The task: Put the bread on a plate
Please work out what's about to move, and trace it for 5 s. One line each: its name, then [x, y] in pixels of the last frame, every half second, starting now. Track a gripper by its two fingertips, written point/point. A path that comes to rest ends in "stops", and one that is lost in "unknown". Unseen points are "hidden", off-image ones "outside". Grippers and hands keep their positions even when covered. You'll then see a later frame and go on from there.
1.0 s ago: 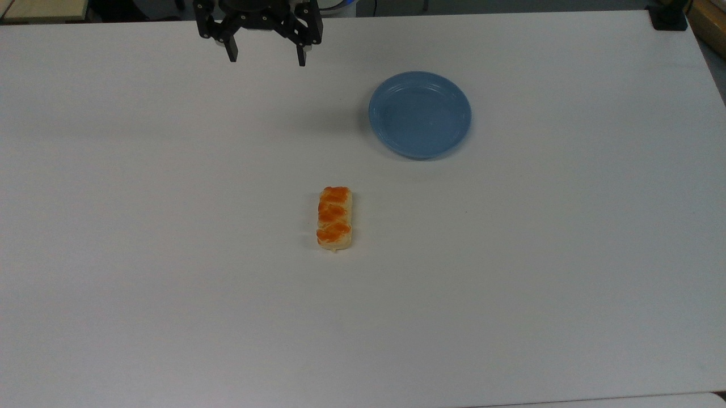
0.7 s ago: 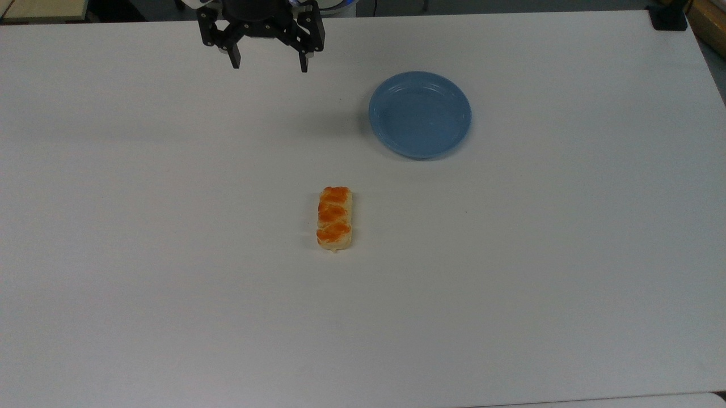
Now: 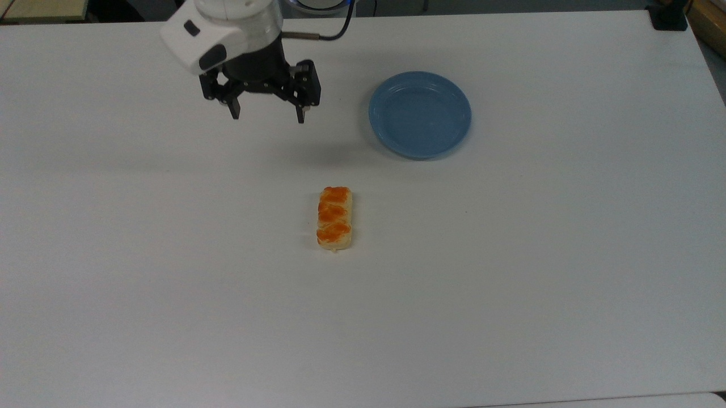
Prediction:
bread roll: [335, 219] [335, 219] [335, 219] [335, 219] [333, 220] [330, 213] [355, 161] [415, 97] [439, 106] stops
gripper: [240, 113]/[299, 116] [258, 171]/[312, 174] [298, 193]/[349, 194] [312, 208]/[360, 212] [321, 213]/[350, 217] [317, 206]/[345, 210] [340, 157]/[368, 157] [397, 83]/[425, 77] [407, 89]/[454, 85] [312, 93]/[370, 97] [197, 81]/[254, 94]

